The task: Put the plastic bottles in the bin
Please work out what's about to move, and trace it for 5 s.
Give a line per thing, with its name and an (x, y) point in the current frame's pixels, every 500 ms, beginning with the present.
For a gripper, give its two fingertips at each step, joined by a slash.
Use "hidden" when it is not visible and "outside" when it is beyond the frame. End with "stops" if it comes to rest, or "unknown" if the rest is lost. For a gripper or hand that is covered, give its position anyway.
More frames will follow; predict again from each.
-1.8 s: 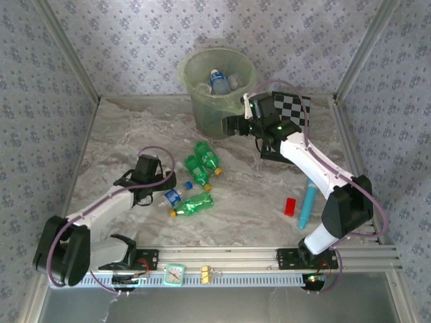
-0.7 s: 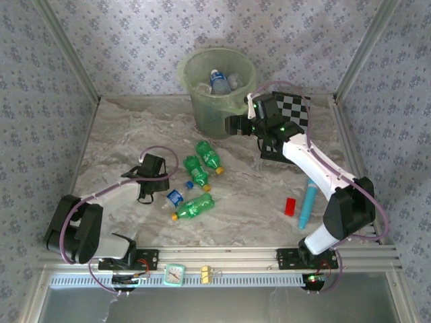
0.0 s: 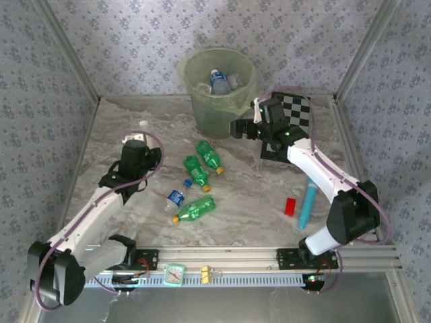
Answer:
clear bottle with white cap: (148, 146) (176, 88) (204, 60) (218, 71) (222, 80) stops
green bottle with yellow cap: (209, 157) (209, 157) (209, 157) (209, 157) (209, 157) (209, 157) (209, 157) (209, 157) (210, 156) (211, 155) (204, 149)
robot's left gripper: (142, 154)/(156, 151) (162, 93)/(176, 94) (199, 59)/(211, 63) (210, 69)/(224, 73) (206, 67)/(227, 72) (187, 86)/(210, 92) (154, 129)/(178, 126) (149, 168)/(169, 158) (152, 171)/(171, 160) stops
robot's right gripper: (235, 126)/(258, 125) (239, 136)/(261, 135) (241, 139)/(263, 139) (241, 144)/(262, 144) (240, 144)/(261, 144) (229, 150)/(249, 150) (203, 154)/(221, 150) (202, 156)/(219, 152) (203, 162)/(219, 157) (208, 162)/(220, 158) (201, 158)/(212, 153)

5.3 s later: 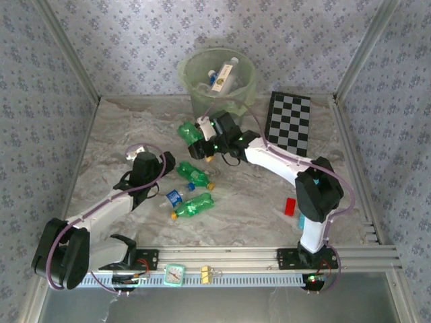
green bottle with yellow cap: (195, 140) (195, 94) (202, 71) (205, 72) (206, 75) (205, 76) (204, 76) (199, 79) stops
robot's left gripper: (150, 169)/(168, 157) (149, 169)/(167, 156) (146, 170)/(164, 158) (144, 172)/(162, 159) (144, 172)/(162, 159) (149, 174)/(167, 162) (152, 174)/(170, 162) (151, 175)/(169, 163) (154, 177)/(173, 167) (168, 177)/(188, 168) (180, 181)/(200, 169)
robot's right gripper: (191, 150)/(202, 144) (191, 104)/(203, 97) (196, 79)/(210, 75) (200, 78)/(213, 75) (195, 80)/(217, 75) (202, 75)/(227, 69) (210, 76)/(234, 71) (211, 75)/(235, 72) (212, 81)/(236, 77) (232, 112)/(257, 108) (241, 145)/(265, 143)

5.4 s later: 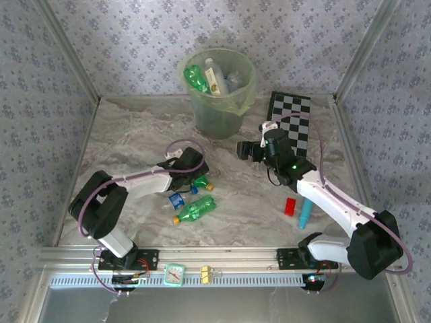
green bottle with yellow cap: (199, 81) (201, 83) (203, 86) stops
green bottle with yellow cap: (193, 176) (186, 170) (179, 163) (173, 149) (173, 107) (204, 72) (225, 69) (240, 82) stops
robot's left gripper: (182, 179)/(201, 167) (185, 177)/(199, 168) (182, 171)/(192, 163) (158, 150)/(167, 142) (160, 102)/(173, 98) (201, 61)/(213, 63) (224, 56)/(235, 59) (226, 65)/(244, 70) (221, 75)/(239, 80) (187, 135)/(208, 141) (173, 177)/(193, 181)
robot's right gripper: (242, 144)/(265, 143) (243, 144)/(266, 144) (243, 144)/(267, 144) (243, 144)/(266, 143) (243, 143)/(266, 143) (245, 145)/(269, 145) (250, 146)/(273, 146) (251, 148)/(275, 148) (247, 150)/(270, 150) (238, 151)/(260, 151) (225, 149)/(246, 149)

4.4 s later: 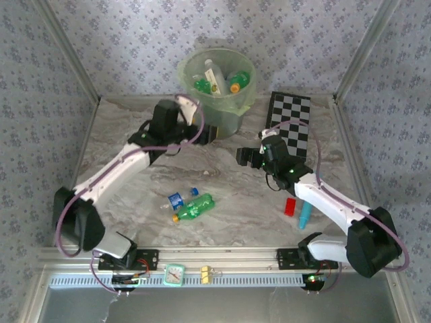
clear bottle with blue label: (178, 200) (178, 200) (177, 199) (174, 195) (172, 193) (178, 161) (186, 121) (194, 81) (205, 72) (218, 70) (228, 65)
robot's left gripper: (195, 121)/(215, 128) (175, 170)/(195, 175) (162, 196)/(183, 197) (161, 202)/(182, 200) (162, 202)/(181, 200) (163, 200)/(176, 198) (160, 161)/(173, 158) (182, 92)/(195, 93) (212, 61)/(225, 63) (215, 69)/(230, 70) (213, 67)/(232, 67)
robot's right gripper: (241, 151)/(263, 152) (226, 149)/(248, 149) (224, 147)/(246, 147) (225, 147)/(247, 147) (226, 146)/(248, 147) (228, 149)/(249, 149) (229, 149)/(251, 150) (236, 154)/(258, 155) (243, 153)/(264, 155) (248, 154)/(270, 156) (248, 154)/(270, 156)

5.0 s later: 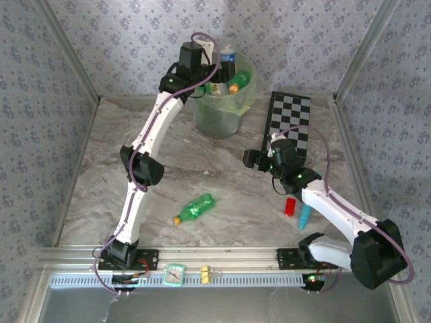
green bottle with yellow cap: (195, 209) (195, 209) (195, 209) (195, 209) (195, 209) (193, 201) (193, 195) (196, 160) (208, 100) (218, 69) (216, 71)
robot's left gripper: (213, 67)/(232, 67) (203, 76)/(223, 76) (175, 93)/(196, 89) (141, 137)/(162, 128) (124, 147)/(144, 135) (124, 155)/(144, 142) (123, 155)/(143, 142) (125, 153)/(144, 140) (138, 161)/(155, 149) (149, 165)/(167, 154) (148, 165)/(166, 154)
robot's right gripper: (248, 154)/(270, 156) (235, 162)/(256, 161) (209, 191)/(227, 178) (196, 223)/(207, 200) (188, 219)/(195, 194) (190, 210)/(196, 189) (189, 206)/(194, 193) (184, 166)/(192, 156) (199, 96)/(211, 92) (208, 64)/(220, 63) (207, 68)/(219, 68)

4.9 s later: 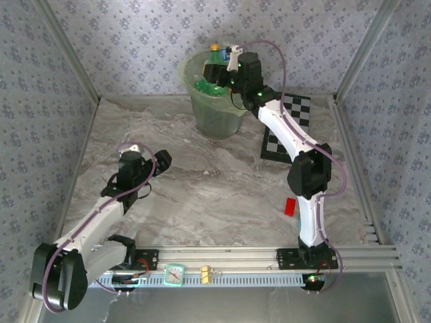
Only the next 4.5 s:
green bottle with yellow cap: (216, 71) (216, 72) (216, 74) (213, 72) (209, 71) stops
robot's left gripper: (149, 165)/(166, 154) (148, 165)/(166, 154) (147, 165)/(165, 154) (147, 165)/(165, 154) (144, 165)/(162, 154) (126, 160)/(147, 149) (109, 157)/(133, 147) (107, 163)/(130, 156) (116, 155)/(139, 153) (120, 159)/(143, 157)
robot's right gripper: (206, 68)/(218, 68) (209, 60)/(226, 62) (214, 62)/(231, 62) (209, 67)/(223, 67) (202, 63)/(218, 63) (227, 70)/(252, 66) (269, 139)/(295, 139) (294, 160)/(318, 166) (294, 155)/(318, 159) (291, 153)/(314, 156)

